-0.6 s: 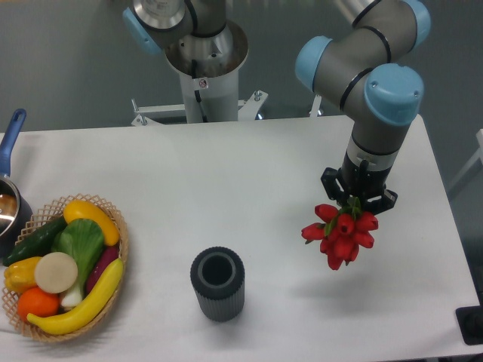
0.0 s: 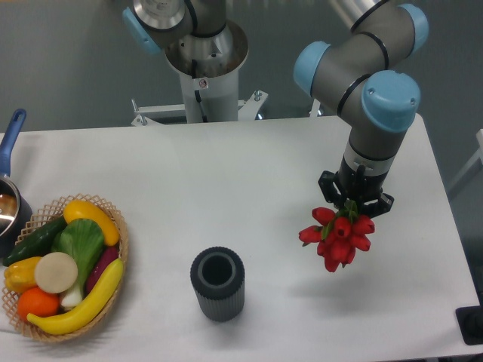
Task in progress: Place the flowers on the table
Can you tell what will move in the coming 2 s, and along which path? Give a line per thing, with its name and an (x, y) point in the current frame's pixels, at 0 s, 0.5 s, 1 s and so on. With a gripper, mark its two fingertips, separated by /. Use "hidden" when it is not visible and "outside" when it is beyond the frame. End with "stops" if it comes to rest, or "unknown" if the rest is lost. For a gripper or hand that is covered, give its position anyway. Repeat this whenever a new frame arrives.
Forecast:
red tulip bouquet: (339, 232) (331, 239) (305, 251) (300, 258) (290, 252)
black robot gripper: (346, 209)/(356, 211) (338, 217)/(348, 219) (312, 232)/(322, 235) (306, 232)/(327, 239) (306, 223)/(349, 243)

